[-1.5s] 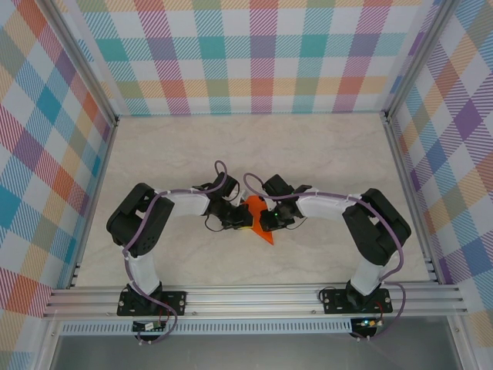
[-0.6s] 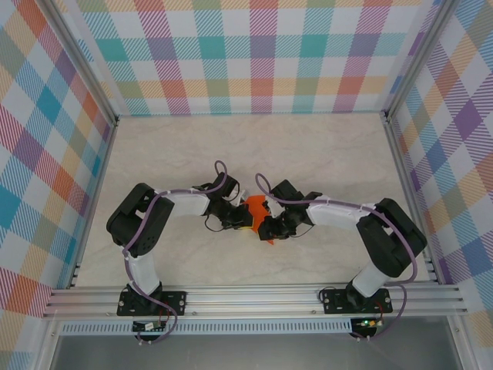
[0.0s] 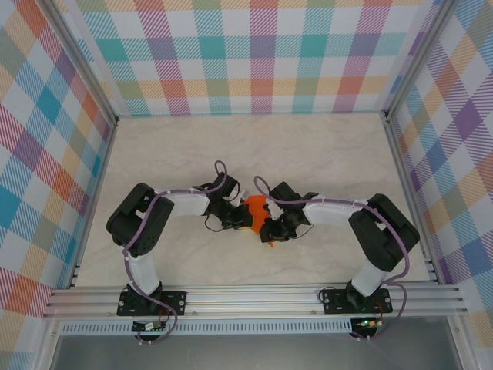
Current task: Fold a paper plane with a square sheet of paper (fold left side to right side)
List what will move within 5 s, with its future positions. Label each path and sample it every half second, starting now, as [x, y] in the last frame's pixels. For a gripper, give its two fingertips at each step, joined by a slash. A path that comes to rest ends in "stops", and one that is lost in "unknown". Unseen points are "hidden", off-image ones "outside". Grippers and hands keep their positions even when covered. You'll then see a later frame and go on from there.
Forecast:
robot's left gripper: [252, 227]/[252, 227] [252, 227]/[252, 227] [253, 226]/[253, 226] [253, 227]/[253, 227] [250, 224]/[252, 224] [259, 233]/[259, 233] [261, 238]/[261, 238] [258, 232]/[258, 232] [247, 221]/[247, 221] [231, 209]/[237, 208] [235, 215]/[246, 211]
robot's right gripper: [262, 241]/[267, 241] [268, 245]/[271, 245] [277, 247]/[280, 247] [266, 242]/[268, 243] [267, 243]/[268, 243] [268, 243]/[268, 243] [268, 243]/[268, 243] [268, 243]/[268, 243] [268, 243]/[268, 243] [267, 240]/[272, 240] [269, 224]/[283, 223]

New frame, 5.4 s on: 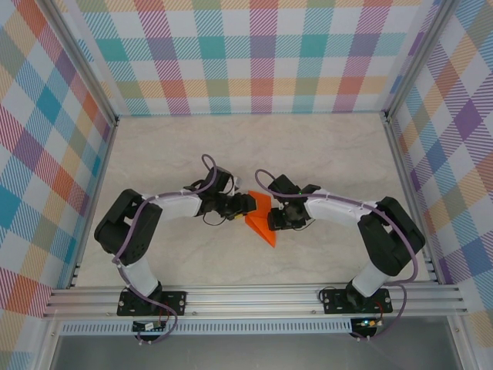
robot's left gripper: [247, 213]/[256, 209] [254, 208]/[258, 206] [254, 208]/[258, 206] [250, 208]/[257, 205] [242, 182]/[253, 174] [222, 199]/[234, 190] [227, 222]/[239, 215] [238, 225]/[247, 220] [250, 224]/[258, 220] [253, 224]/[261, 220] [255, 222]/[263, 219]
robot's right gripper: [273, 226]/[286, 224] [261, 223]/[276, 218] [257, 232]/[271, 224] [261, 230]/[269, 225] [260, 232]/[266, 230] [261, 233]/[265, 231] [265, 236]/[269, 234] [266, 235]/[270, 234] [265, 234]/[269, 233] [265, 234]/[270, 233] [266, 235]/[277, 232]

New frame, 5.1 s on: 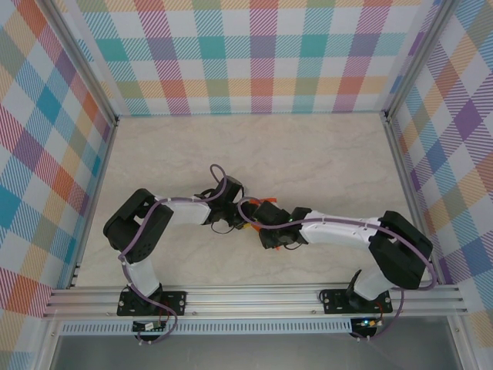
robot's left gripper: [255, 222]/[263, 219] [254, 223]/[262, 219] [228, 208]/[244, 201] [217, 217]/[233, 209] [217, 217]/[233, 209] [216, 219]/[232, 210] [216, 219]/[232, 210] [224, 220]/[239, 213] [239, 224]/[252, 219] [251, 221]/[260, 218] [253, 219]/[257, 218]

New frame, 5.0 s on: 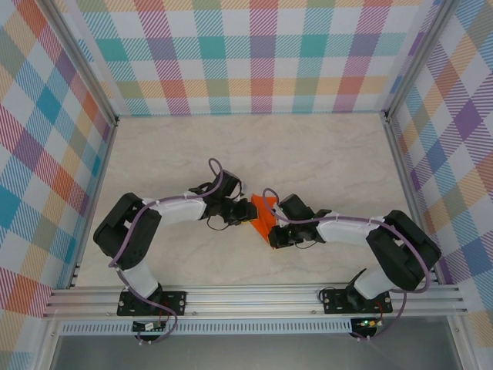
robot's right gripper: [271, 241]/[272, 241] [273, 239]/[273, 239] [271, 238]/[272, 238] [271, 238]/[272, 238] [270, 238]/[272, 238] [269, 237]/[272, 237] [270, 232]/[275, 232] [274, 210]/[279, 212] [268, 208]/[272, 210] [272, 211]/[272, 211] [274, 211]/[274, 211]

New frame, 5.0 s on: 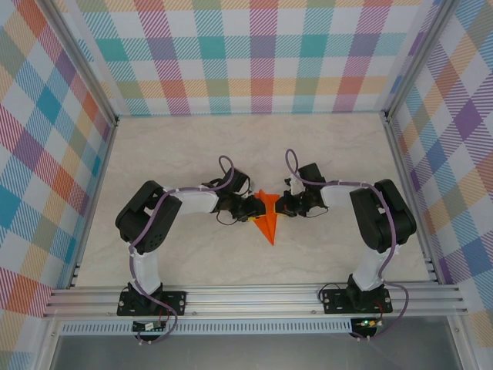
robot's left gripper: [259, 217]/[265, 215] [259, 217]/[265, 215] [259, 217]/[265, 215] [259, 217]/[265, 215] [259, 217]/[265, 215] [259, 217]/[265, 215] [258, 214]/[266, 211] [269, 207]/[273, 205] [269, 210]/[272, 209] stops
robot's right gripper: [274, 211]/[274, 211] [276, 212]/[276, 212] [276, 212]/[276, 212] [276, 212]/[276, 212] [276, 212]/[276, 212] [277, 212]/[277, 212] [277, 213]/[277, 213] [276, 213]/[276, 213] [276, 213]/[276, 213] [276, 213]/[277, 213] [279, 198]/[285, 199]

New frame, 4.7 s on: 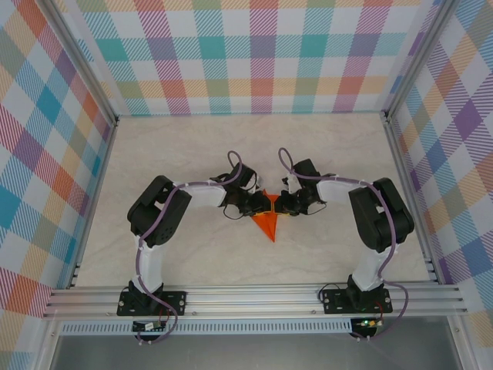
robot's right gripper: [275, 211]/[278, 212] [275, 210]/[278, 211] [264, 232]/[266, 232] [264, 234]/[267, 234] [264, 235]/[266, 236] [264, 237]/[266, 237] [266, 240]/[267, 240] [269, 244]/[270, 244] [275, 251]/[276, 251] [269, 239]/[270, 239] [269, 239]/[269, 239]

